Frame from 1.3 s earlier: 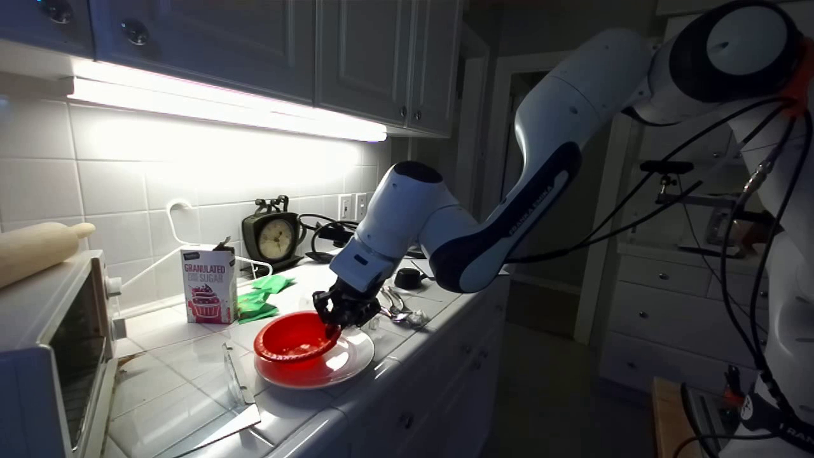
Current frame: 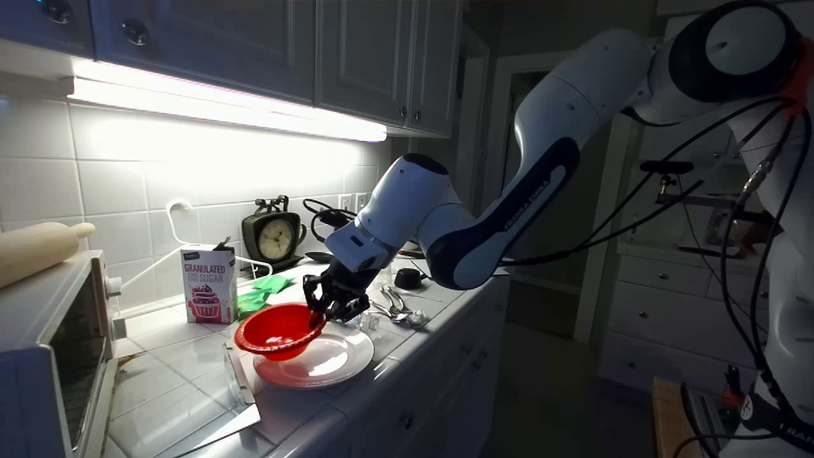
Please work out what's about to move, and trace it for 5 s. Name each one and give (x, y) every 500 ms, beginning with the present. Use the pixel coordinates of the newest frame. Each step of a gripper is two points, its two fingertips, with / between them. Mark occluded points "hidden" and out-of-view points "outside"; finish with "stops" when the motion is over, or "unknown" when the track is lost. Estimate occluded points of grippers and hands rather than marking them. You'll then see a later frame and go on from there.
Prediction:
red plastic bowl: (279, 331) (249, 313) (240, 309) (234, 306) (226, 314) (197, 329) (169, 336) (140, 347) (120, 360) (110, 361) (102, 362)
gripper: (312, 325)/(315, 326) (286, 309)/(289, 310) (274, 298)/(277, 299) (274, 299)/(277, 300) (268, 305)/(272, 306) (243, 320)/(247, 321) (219, 326)/(223, 327) (191, 334)/(195, 335) (173, 352)/(178, 353) (162, 350)/(167, 351) (157, 345)/(161, 346)

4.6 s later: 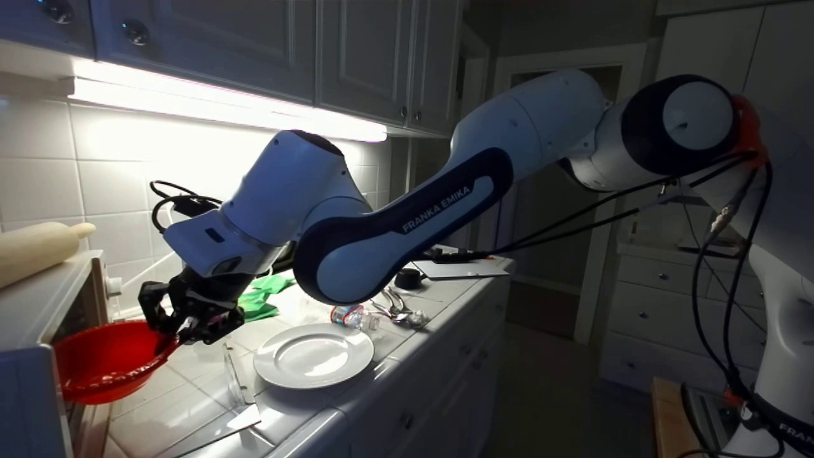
red plastic bowl: (108, 361) (101, 363) (91, 365) (81, 368) (71, 371) (66, 373) (59, 374) stops
gripper: (161, 348)/(165, 349) (154, 347)/(159, 348) (142, 354)/(147, 355) (134, 357)/(139, 357) (123, 361)/(128, 362) (120, 361)/(125, 361) (111, 365)/(117, 365) (100, 365)/(116, 367) (82, 354)/(141, 363) (87, 346)/(166, 357) (87, 342)/(165, 351)

